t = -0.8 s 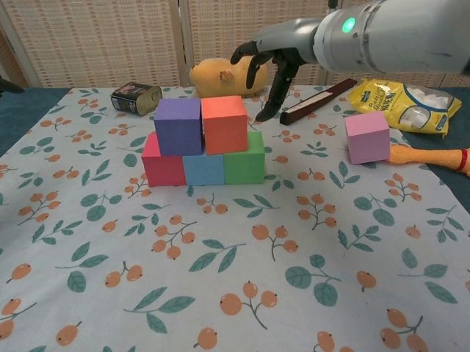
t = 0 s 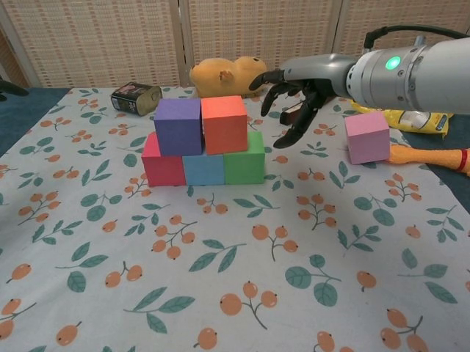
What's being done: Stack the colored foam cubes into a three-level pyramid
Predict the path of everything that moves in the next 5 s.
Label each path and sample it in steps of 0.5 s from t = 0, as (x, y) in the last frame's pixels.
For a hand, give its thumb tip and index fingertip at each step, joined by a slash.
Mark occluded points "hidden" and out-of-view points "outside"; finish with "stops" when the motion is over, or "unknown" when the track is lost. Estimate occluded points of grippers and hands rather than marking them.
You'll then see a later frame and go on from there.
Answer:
pink foam cube: (367, 137) (367, 137) (367, 137) (367, 137) (367, 137) (367, 137) (367, 137) (367, 137) (340, 113) (270, 60) (226, 65)
right robot hand: (276, 145)/(251, 88) (265, 154)/(240, 96) (259, 158)/(234, 100) (258, 158)/(233, 99) (276, 146)/(250, 86) (332, 122)/(310, 65) (361, 135)/(344, 83) (371, 145)/(356, 107) (346, 120)/(332, 87) (278, 66)/(262, 27) (232, 72)/(222, 34)
left robot hand: (5, 99)/(27, 93) (7, 100)/(29, 94) (6, 101)/(28, 96) (4, 101)/(26, 96) (3, 101)/(24, 96) (0, 99)/(19, 93) (0, 100)/(20, 94) (0, 101)/(21, 95) (0, 100)/(16, 94) (0, 101)/(12, 95) (0, 102)/(9, 97)

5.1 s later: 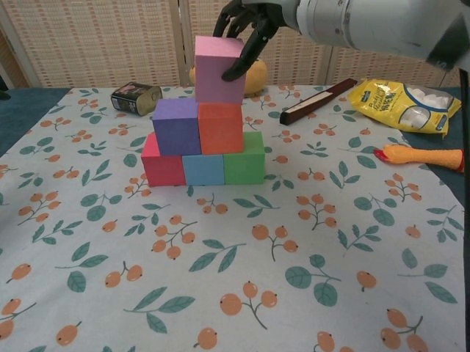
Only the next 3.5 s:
pink foam cube: (220, 70) (205, 81) (198, 83) (194, 84) stops
right robot hand: (225, 77)/(216, 40) (209, 88)/(201, 51) (202, 89)/(194, 53) (198, 90)/(191, 54) (199, 91)/(193, 54) (199, 93)/(192, 52) (201, 96)/(191, 42) (242, 63)/(236, 8)

